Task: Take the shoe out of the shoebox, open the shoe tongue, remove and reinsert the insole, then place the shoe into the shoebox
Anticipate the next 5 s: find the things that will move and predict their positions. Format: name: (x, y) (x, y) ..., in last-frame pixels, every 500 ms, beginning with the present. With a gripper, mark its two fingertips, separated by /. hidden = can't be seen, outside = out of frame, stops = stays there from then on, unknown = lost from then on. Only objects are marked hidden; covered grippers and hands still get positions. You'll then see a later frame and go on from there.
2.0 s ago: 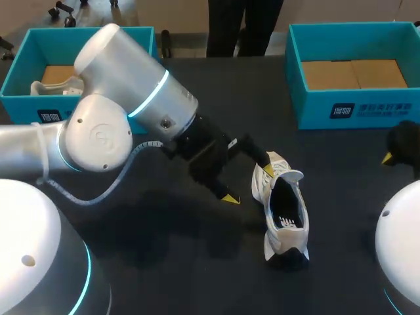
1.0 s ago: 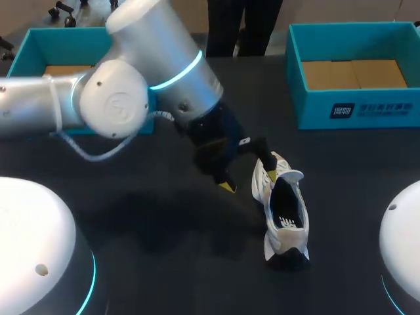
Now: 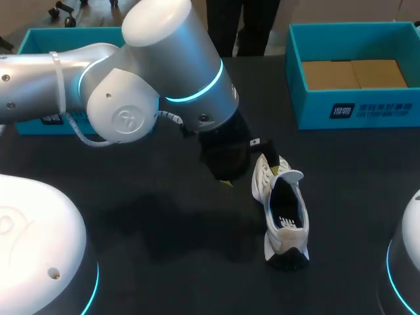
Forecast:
robot's left gripper: (273, 172)/(234, 182) (268, 180)/(249, 185) (277, 198)/(277, 198) (279, 213)/(279, 213) (285, 220)/(284, 220) (285, 225)/(284, 225) (287, 231)/(287, 231) (291, 241)/(291, 241) (289, 224)/(288, 224) (284, 199)/(283, 199) (294, 198)/(275, 201)

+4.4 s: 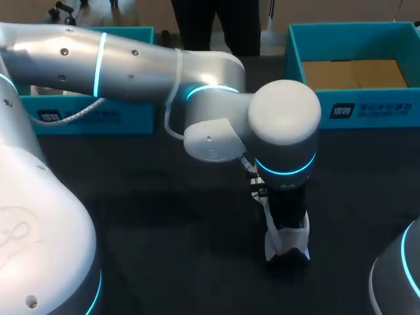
robot's left gripper: (284, 201)/(283, 201) (292, 198)/(277, 201) (304, 197)/(268, 202) (305, 183)/(269, 190) (307, 169)/(271, 176) (298, 164)/(277, 168) (292, 183)/(277, 185) (293, 198)/(276, 200) (293, 197)/(275, 200) (300, 189)/(281, 199) (289, 184)/(271, 210)

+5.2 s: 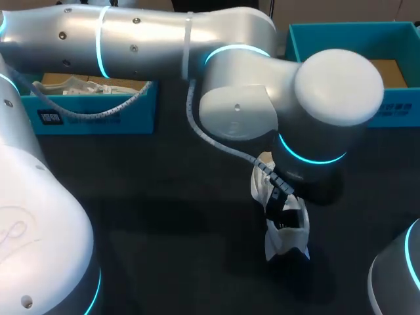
white sneaker: (282, 210) (282, 210) (282, 210) (282, 210) (282, 210) (282, 210) (279, 197) (275, 181) (271, 164) (261, 137) (248, 117)
robot's left gripper: (285, 181)/(272, 215) (289, 181)/(278, 216) (288, 189)/(291, 226) (291, 217)/(294, 252) (291, 231)/(296, 261) (287, 241)/(292, 261) (287, 253)/(289, 259) (281, 239)/(283, 245) (286, 218)/(287, 225) (275, 191)/(276, 198) (255, 172)/(255, 179)

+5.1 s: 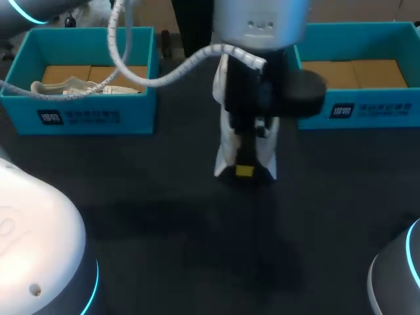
white sneaker: (245, 113) (208, 84) (171, 57) (131, 41) (92, 25) (59, 11) (54, 8) (49, 4) stops
robot's left gripper: (247, 168)/(247, 175) (198, 143)/(196, 149) (150, 99)/(147, 104) (105, 66)/(102, 70) (65, 45)/(62, 49) (32, 34)/(30, 38) (23, 31)/(21, 34) (19, 18)/(17, 22) (21, 16)/(19, 19) (14, 11)/(12, 15) (12, 8)/(9, 11)

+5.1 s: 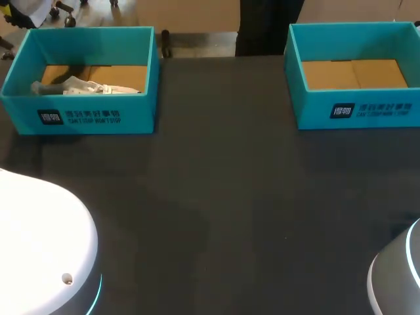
white sneaker: (47, 1) (52, 3) (61, 8) (63, 10) (68, 22) (73, 36) (80, 46) (86, 49) (90, 53) (93, 59) (96, 64)
robot's left gripper: (10, 10)/(6, 12) (6, 7)/outside (5, 7)/outside (3, 9)/outside (8, 17)/(2, 15) (19, 29)/(13, 28) (29, 41)/(23, 40) (35, 44)/(30, 42) (42, 47)/(36, 45) (47, 52)/(42, 51) (51, 61)/(46, 60)

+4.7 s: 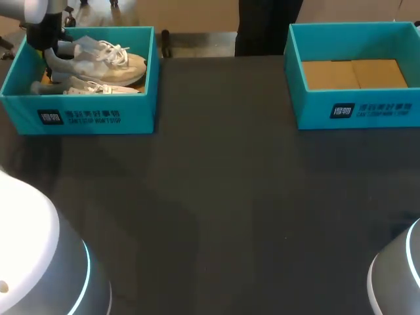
robot's left gripper: (49, 57)/(44, 55) (53, 64)/(47, 62) (63, 62)/(39, 56) (63, 50)/(33, 45) (55, 47)/(24, 41) (47, 54)/(15, 49) (36, 64)/(14, 61) (38, 86)/(17, 83) (44, 92)/(24, 90) (49, 101)/(30, 99) (44, 106)/(35, 105)

